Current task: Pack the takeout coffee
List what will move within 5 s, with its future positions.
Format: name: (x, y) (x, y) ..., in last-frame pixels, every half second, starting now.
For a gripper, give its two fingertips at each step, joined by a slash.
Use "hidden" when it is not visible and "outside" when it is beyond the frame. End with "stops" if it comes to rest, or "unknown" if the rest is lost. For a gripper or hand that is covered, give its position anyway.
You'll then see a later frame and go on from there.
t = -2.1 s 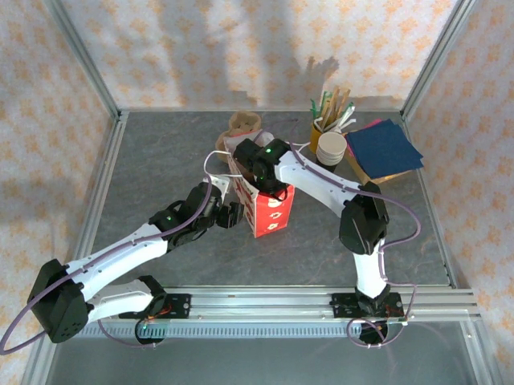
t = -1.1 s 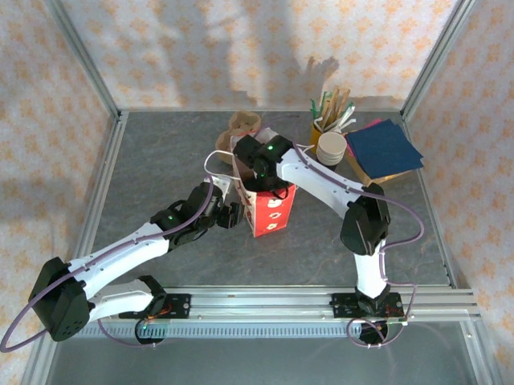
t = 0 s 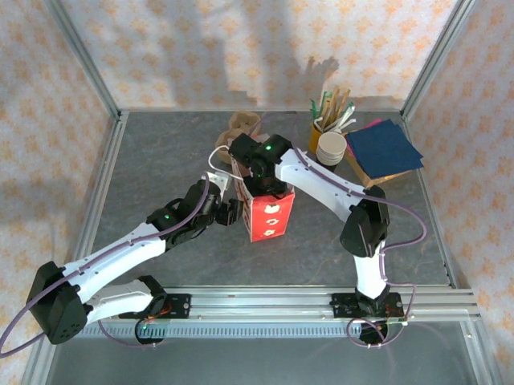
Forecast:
robot's left gripper: (221, 197)/(240, 202) (221, 197)/(239, 203) (220, 197)/(239, 202) (220, 197)/(238, 202) (219, 196)/(238, 201) (210, 190)/(233, 196) (195, 188)/(219, 191) (166, 183)/(191, 180) (161, 180)/(187, 176) stops
robot's right gripper: (253, 199)/(272, 192) (249, 193)/(269, 186) (244, 178)/(266, 173) (241, 155)/(265, 150) (245, 137)/(269, 134) (287, 105)/(312, 109) (320, 93)/(343, 100) (327, 91)/(345, 97) (321, 96)/(334, 99) (318, 100)/(330, 103) (320, 96)/(329, 98)

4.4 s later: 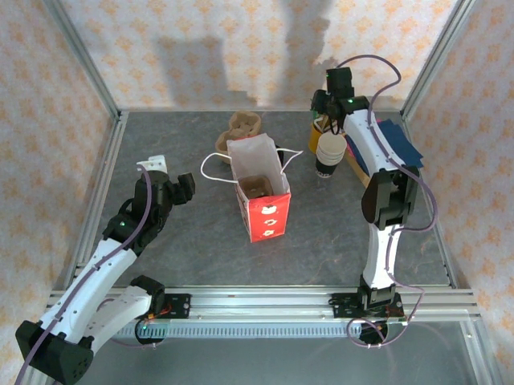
wooden spoon: (325, 118) (325, 118) (325, 118) (325, 118) (325, 118) (325, 118) (328, 113) (338, 103) (310, 104) (270, 129) (256, 151)
robot's right gripper: (318, 101)/(330, 104) (320, 96)/(329, 98) (318, 95)/(330, 98) (324, 94)/(335, 96) (324, 93)/(333, 95) (325, 96)/(329, 97) (328, 91)/(328, 91) (355, 50)/(355, 50) (336, 53)/(336, 53) (276, 99)/(276, 99) (258, 120)/(258, 120)

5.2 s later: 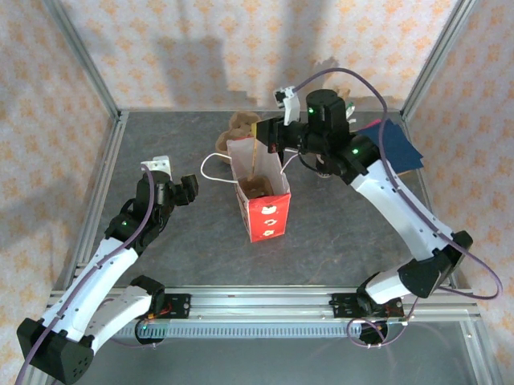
wooden spoon: (254, 156) (248, 160) (244, 168) (243, 172) stops
robot's right gripper: (253, 127)/(253, 127) (249, 132)/(249, 132) (246, 128)/(254, 126) (261, 115)/(275, 113) (358, 86)/(376, 94) (396, 125)/(412, 138) (385, 139)/(399, 151) (378, 145)/(391, 155) (377, 150)/(387, 157) (379, 151)/(383, 154) (379, 147)/(382, 149)

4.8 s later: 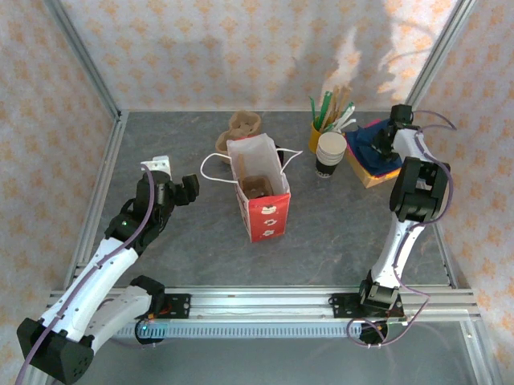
navy blue napkin: (381, 148) (381, 147) (381, 147) (382, 149) (382, 150) (381, 150) (380, 149) (380, 148) (384, 128) (358, 91) (284, 95)
robot's right gripper: (378, 150)/(381, 152) (382, 140)/(385, 142) (386, 139)/(390, 142) (382, 142)/(387, 146) (375, 141)/(384, 148) (368, 152)/(379, 159) (372, 153)/(376, 156) (373, 149)/(375, 150) (379, 137)/(379, 137) (384, 85)/(384, 85) (281, 101)/(281, 101)

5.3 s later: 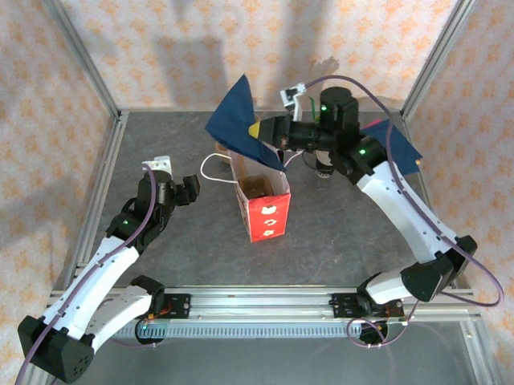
navy blue napkin: (242, 128) (243, 148) (254, 164) (262, 169) (259, 167) (255, 163) (259, 170) (260, 177) (257, 176) stops
robot's right gripper: (251, 131)/(251, 131) (249, 159)/(249, 159) (257, 171)/(257, 171) (261, 173)/(261, 173) (260, 172)/(263, 171) (255, 156)/(262, 155) (260, 172)/(261, 172) (252, 169)/(259, 167) (246, 159)/(257, 157) (291, 94)/(310, 96) (394, 105)/(411, 116)

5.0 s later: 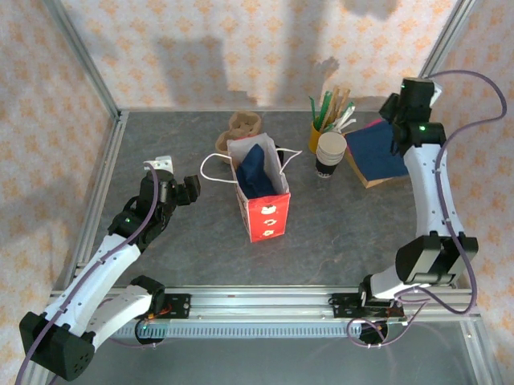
navy blue napkin: (382, 151) (382, 151) (382, 151) (381, 151) (380, 149) (380, 148) (381, 142) (389, 118) (358, 115) (317, 119) (276, 123)
robot's right gripper: (393, 104)/(411, 115) (384, 133)/(400, 144) (374, 143)/(390, 153) (371, 149)/(386, 158) (374, 153)/(384, 159) (376, 152)/(381, 155) (377, 144)/(379, 145) (389, 123)/(389, 123) (394, 105)/(394, 105) (375, 95)/(375, 95) (284, 117)/(284, 117)

